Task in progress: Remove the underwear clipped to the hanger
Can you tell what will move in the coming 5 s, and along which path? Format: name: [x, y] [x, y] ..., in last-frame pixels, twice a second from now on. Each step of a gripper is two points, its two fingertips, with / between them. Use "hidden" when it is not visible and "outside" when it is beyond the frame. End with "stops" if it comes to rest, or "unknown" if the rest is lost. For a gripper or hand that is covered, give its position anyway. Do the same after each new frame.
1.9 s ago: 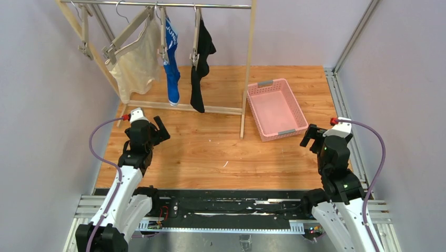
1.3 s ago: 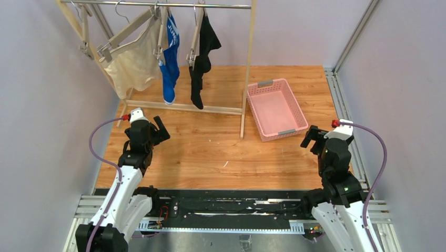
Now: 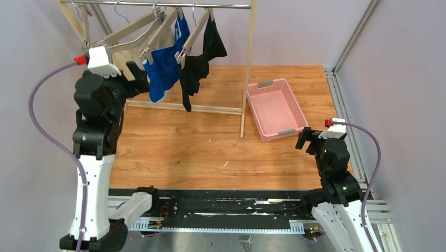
cream underwear: [135, 56] [136, 56] [137, 55] [136, 55] [136, 54] [138, 54] [140, 52] [143, 51] [144, 50] stops
wooden clip hanger: [128, 30] [129, 29] [130, 29] [130, 29] [131, 28] [133, 27] [135, 27] [137, 26] [136, 26] [132, 26] [128, 25]
robot's left gripper: [120, 75]/[146, 71] [95, 52]/[126, 48] [79, 41]/[109, 36] [71, 26]/[102, 24] [91, 24]/[118, 27] [105, 28]/[123, 31] [114, 30]/[125, 32] [120, 32]/[127, 34] [122, 33]/[130, 35] [127, 35]/[128, 35] [126, 32]/[127, 32]
robot's right gripper: [301, 132]/[323, 135] [299, 131]/[321, 133] [294, 131]/[317, 132] [292, 132]/[314, 132] [289, 134]/[311, 133] [288, 134]/[309, 133] stops

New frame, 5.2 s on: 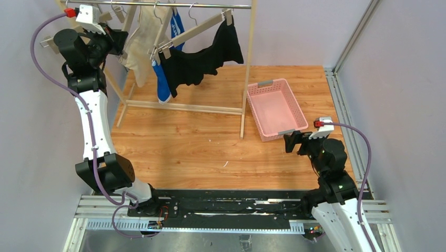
cream underwear: [144, 46] [143, 65] [141, 86] [148, 137] [177, 151] [188, 155] [198, 151] [208, 147] [199, 149] [187, 149] [200, 143]
wooden clip hanger: [128, 24] [130, 39] [132, 57] [150, 110] [172, 130] [191, 138] [198, 132] [205, 126] [208, 119] [210, 109] [215, 94]
robot's left gripper: [125, 32]/[126, 32] [122, 37]/[122, 37] [128, 71]/[129, 71] [150, 112]/[150, 112] [169, 138]/[169, 138] [183, 146]/[183, 146] [191, 135]/[192, 135] [193, 132]/[193, 132] [193, 131]/[193, 132] [195, 117]/[195, 117] [200, 105]/[200, 106]
robot's right gripper: [285, 135]/[305, 132] [284, 135]/[304, 133] [284, 135]/[304, 132] [278, 119]/[298, 117] [265, 109]/[283, 105] [251, 127]/[260, 115] [247, 119]/[250, 103] [235, 116]/[234, 100] [234, 116]/[233, 104] [241, 113]/[248, 98] [234, 103]/[238, 94]

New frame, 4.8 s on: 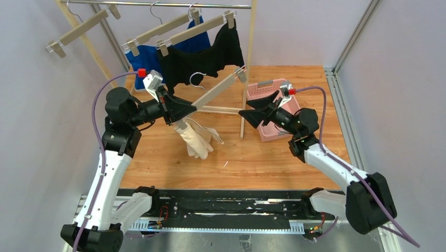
cream underwear: [198, 140] [202, 148] [208, 143] [211, 142] [213, 142] [215, 142] [218, 147] [221, 148] [224, 149] stops
wooden clip hanger: [210, 95] [222, 94] [228, 91] [232, 89] [235, 88] [238, 87] [238, 87] [237, 89] [236, 91] [234, 92] [226, 91]
robot's left gripper: [196, 107]/[196, 107] [208, 106]/[208, 106] [215, 104]/[215, 105] [217, 103]/[217, 103] [208, 100]/[216, 110] [204, 106]/[213, 116] [208, 109]/[213, 116] [208, 101]/[215, 112] [215, 105]/[217, 110] [217, 110]/[217, 111] [213, 112]/[214, 113]
robot's right gripper: [239, 111]/[246, 102] [227, 99]/[229, 87] [226, 97]/[227, 85] [225, 90]/[225, 89] [226, 90]/[226, 89] [229, 91]/[229, 89] [230, 91]/[230, 90] [229, 94]/[229, 92] [225, 97]/[225, 96] [223, 97]/[223, 95] [223, 106]/[223, 93]

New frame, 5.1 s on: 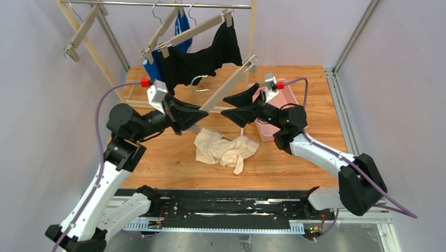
cream underwear: [225, 150] [225, 150] [222, 150] [215, 149] [224, 149] [266, 143] [274, 128] [280, 113] [289, 113] [283, 113] [280, 114]
wooden clip hanger: [223, 91] [156, 94] [117, 96] [103, 96] [116, 81] [106, 56] [110, 45] [115, 36] [113, 32] [112, 29] [111, 28]
robot's left gripper: [207, 111]/[207, 111] [153, 114]/[154, 114] [118, 119]/[119, 119] [107, 118]/[108, 118] [121, 95]/[121, 95] [111, 76]/[111, 76] [126, 67]/[127, 67] [117, 52]/[118, 52] [114, 43]/[115, 43] [114, 39]/[115, 39] [114, 37]/[114, 37]
robot's right gripper: [222, 111]/[223, 99] [222, 148]/[231, 135] [224, 170]/[231, 157] [221, 163]/[222, 162] [235, 146]/[235, 145] [272, 123]/[272, 122] [300, 100]/[301, 100] [303, 87]/[304, 86] [294, 100]/[294, 100] [290, 100]/[291, 100] [288, 102]/[288, 102]

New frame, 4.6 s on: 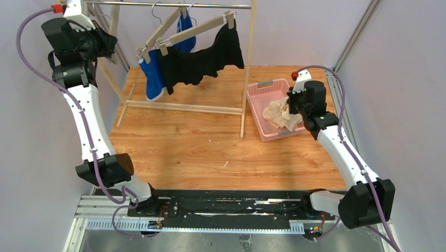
wooden clip hanger: [112, 28] [110, 29] [108, 29] [106, 30] stops
blue underwear: [164, 58] [164, 57] [163, 57] [163, 56] [164, 55] [164, 55] [165, 55] [167, 54] [170, 49] [174, 44] [174, 40]
wooden clip hanger: [161, 31] [161, 31] [160, 30] [160, 30] [160, 29] [161, 29] [163, 28] [165, 28] [168, 26] [169, 23] [163, 22]
robot's left gripper: [114, 38]/[115, 38] [113, 35]/[114, 35] [102, 37]/[118, 34] [93, 33]/[117, 29] [92, 31]/[117, 30] [120, 18]/[136, 19] [128, 31]/[143, 34] [135, 32]/[147, 36] [142, 32]/[152, 36] [149, 35]/[156, 38] [156, 37]/[156, 38]
robot's right gripper: [289, 100]/[290, 100] [287, 103]/[288, 103] [281, 107]/[294, 105] [278, 106]/[294, 103] [278, 100]/[295, 96] [278, 101]/[295, 97] [277, 103]/[294, 99] [275, 106]/[292, 101] [272, 109]/[288, 104] [270, 111]/[287, 105] [270, 112]/[286, 106]

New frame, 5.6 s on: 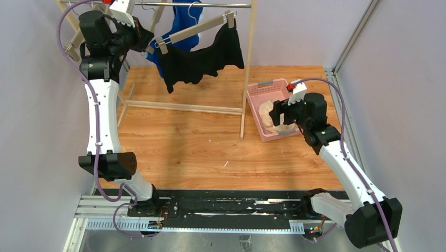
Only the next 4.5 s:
blue underwear: [174, 36] [166, 43] [151, 69] [157, 96] [166, 122] [177, 128] [186, 132] [195, 136] [204, 146] [212, 152]
wooden clip hanger: [156, 20] [152, 24] [142, 42] [148, 68] [157, 95] [170, 105] [183, 114] [196, 123] [207, 132] [212, 136]
robot's left gripper: [153, 33]/[153, 33] [149, 39]/[150, 40] [138, 60]/[139, 60] [138, 96]/[139, 96] [152, 117]/[152, 117] [158, 136]/[158, 136] [171, 145]/[172, 145] [181, 135]/[181, 136] [194, 144]/[194, 144] [194, 145]/[195, 145]
robot's right gripper: [270, 113]/[286, 106] [270, 112]/[286, 106] [269, 114]/[286, 108] [265, 121]/[281, 116] [253, 115]/[267, 111] [257, 98]/[272, 93] [262, 100]/[276, 92] [248, 107]/[257, 98] [245, 111]/[251, 99] [243, 121]/[246, 107]

